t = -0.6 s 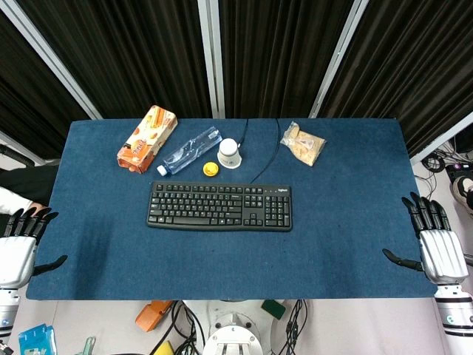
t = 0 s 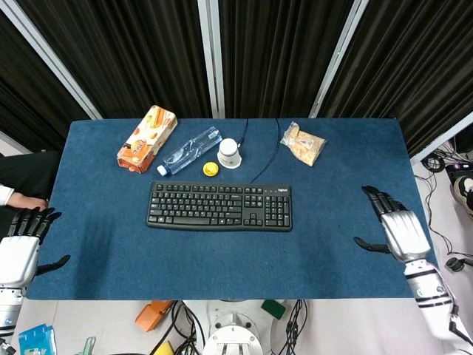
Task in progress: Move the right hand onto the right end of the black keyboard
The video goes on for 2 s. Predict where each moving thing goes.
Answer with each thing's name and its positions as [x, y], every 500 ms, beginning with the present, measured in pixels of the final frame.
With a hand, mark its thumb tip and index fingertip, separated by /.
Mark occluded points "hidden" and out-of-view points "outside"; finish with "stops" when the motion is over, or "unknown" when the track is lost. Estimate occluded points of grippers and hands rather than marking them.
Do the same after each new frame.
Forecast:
right robot hand: [354, 237]/[362, 187] [307, 203]/[294, 186] [294, 206]/[284, 193] [289, 208]/[280, 196] [305, 199]/[298, 173]
human hand on the right: [46, 201]/[47, 208] [53, 200]/[58, 206] [39, 199]/[42, 207] [41, 200]/[44, 208] [49, 201]/[53, 208]
human hand on the left: outside [14, 186]/[18, 180] outside outside [5, 190]/[10, 183]

